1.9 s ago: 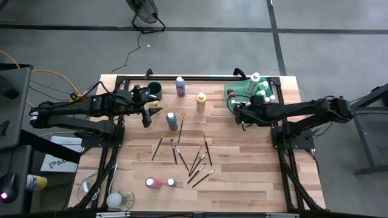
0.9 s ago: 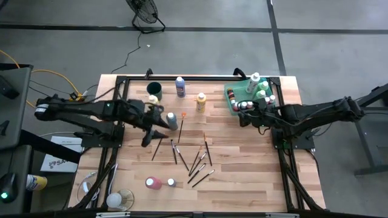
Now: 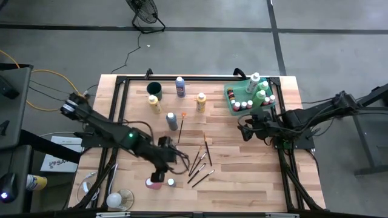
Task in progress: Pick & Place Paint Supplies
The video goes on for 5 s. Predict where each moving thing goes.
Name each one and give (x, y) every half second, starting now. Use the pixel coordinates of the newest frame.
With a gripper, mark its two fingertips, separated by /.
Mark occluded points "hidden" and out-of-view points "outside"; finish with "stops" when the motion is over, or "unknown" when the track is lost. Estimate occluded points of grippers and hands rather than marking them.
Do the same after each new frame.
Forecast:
robot's left gripper: (175, 161)/(174, 169) (173, 171)/(172, 180) (171, 174)/(171, 187) (172, 174)/(171, 186) (172, 176)/(171, 189) (173, 178)/(173, 187) (177, 179)/(177, 184) (196, 155)/(196, 161) (201, 144)/(201, 150) (202, 143)/(202, 149) (199, 138)/(200, 144)
robot's right gripper: (238, 126)/(245, 121) (238, 130)/(245, 123) (238, 130)/(245, 124) (238, 131)/(245, 124) (238, 131)/(245, 123) (239, 130)/(246, 123) (236, 133)/(242, 125) (223, 155)/(222, 143) (206, 154)/(206, 142) (202, 154)/(202, 146) (202, 148)/(202, 144)

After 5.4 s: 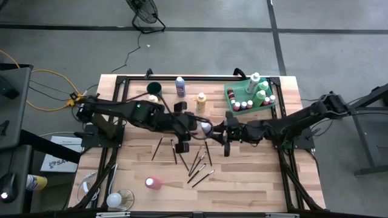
dark blue paint bottle: (207, 130) (215, 117) (219, 111) (221, 109) (221, 112) (221, 115) (221, 118) (221, 118) (220, 116) (217, 116) (215, 115)
robot's left gripper: (197, 125)/(198, 132) (213, 107)/(214, 117) (221, 103)/(221, 116) (227, 105)/(227, 118) (228, 111)/(228, 119) (228, 112)/(228, 118) (228, 113)/(227, 119) (227, 114)/(227, 120) (226, 113)/(225, 118) (223, 114)/(223, 119) (220, 111)/(220, 117)
robot's right gripper: (206, 134)/(207, 130) (214, 121)/(214, 117) (217, 116)/(218, 112) (219, 113)/(219, 109) (219, 115)/(219, 111) (218, 117)/(218, 112) (216, 123)/(217, 113) (218, 133)/(217, 121) (222, 139)/(220, 128) (237, 118)/(237, 108) (231, 118)/(231, 106)

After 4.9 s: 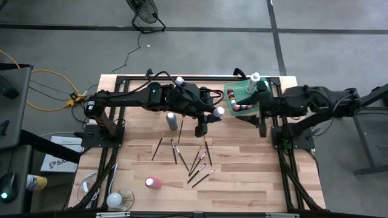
robot's left gripper: (221, 112)/(221, 117) (216, 111)/(217, 117) (215, 112)/(215, 118) (213, 113)/(213, 119) (212, 112)/(212, 120) (198, 98)/(198, 109) (189, 94)/(190, 104) (187, 89)/(188, 98) (191, 78)/(193, 86) (199, 88)/(200, 96) (196, 80)/(196, 87)
robot's right gripper: (235, 117)/(235, 105) (217, 119)/(218, 107) (215, 118)/(216, 106) (213, 117)/(213, 109) (214, 116)/(215, 110) (230, 100)/(233, 96) (244, 86)/(249, 84) (248, 75)/(253, 74) (249, 72)/(253, 70) (249, 77)/(254, 76) (246, 88)/(250, 88)

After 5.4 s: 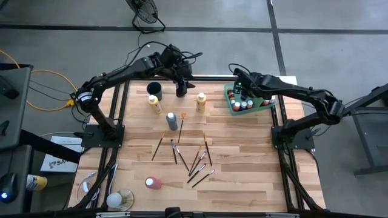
orange-yellow paint bottle: (201, 103) (201, 103) (201, 103) (201, 103) (201, 103) (201, 103) (201, 103) (202, 101) (206, 95) (228, 83) (242, 84)
robot's left gripper: (194, 78)/(195, 85) (194, 79)/(194, 86) (194, 79)/(194, 87) (194, 80)/(194, 87) (192, 80)/(192, 87) (188, 77)/(189, 85) stops
robot's right gripper: (247, 90)/(251, 91) (249, 93)/(254, 94) (250, 96)/(255, 98) (246, 96)/(254, 98) (223, 83)/(229, 82) (204, 93)/(208, 87) (197, 101)/(201, 94) (198, 98)/(201, 93) (202, 91)/(204, 89) (230, 74)/(233, 72) (242, 73)/(247, 72)

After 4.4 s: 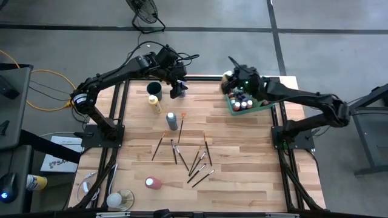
orange-yellow paint bottle: (226, 83) (242, 84) (244, 87) (246, 88) (247, 88) stops
robot's left gripper: (186, 80)/(187, 87) (187, 79)/(188, 87) (187, 79)/(188, 86) (187, 79)/(188, 86) (187, 79)/(188, 86) (183, 77)/(185, 85) (165, 69)/(167, 77) (148, 83)/(152, 88) (145, 88)/(152, 92) (147, 90)/(155, 94) (147, 95)/(154, 100)
robot's right gripper: (226, 75)/(230, 73) (242, 73)/(246, 72) (245, 73)/(249, 73) (244, 74)/(250, 74) (245, 72)/(252, 72) (227, 61)/(233, 59) (211, 69)/(215, 64) (213, 67)/(217, 63) (213, 71)/(217, 66) stops

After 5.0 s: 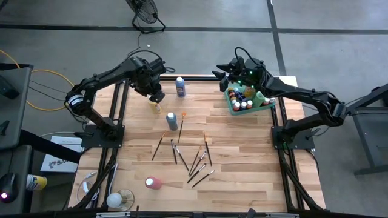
yellow paint bottle: (155, 105) (155, 105) (164, 97) (173, 89) (189, 84) (200, 87) (199, 88) (203, 87) (222, 78) (239, 77) (244, 78)
robot's left gripper: (147, 95)/(154, 100) (149, 96)/(154, 99) (151, 96)/(155, 98) (161, 82)/(164, 84) (182, 76)/(184, 80) (192, 79)/(194, 83) (193, 81)/(196, 84) (192, 79)/(196, 84) (186, 67)/(190, 73) stops
robot's right gripper: (212, 71)/(216, 66) (212, 73)/(216, 68) (212, 74)/(216, 69) (210, 81)/(213, 75) (205, 86)/(208, 76) (196, 90)/(201, 77) (191, 91)/(196, 81) (196, 88)/(200, 81) (221, 69)/(228, 66) (236, 73)/(243, 73) (240, 76)/(247, 77)

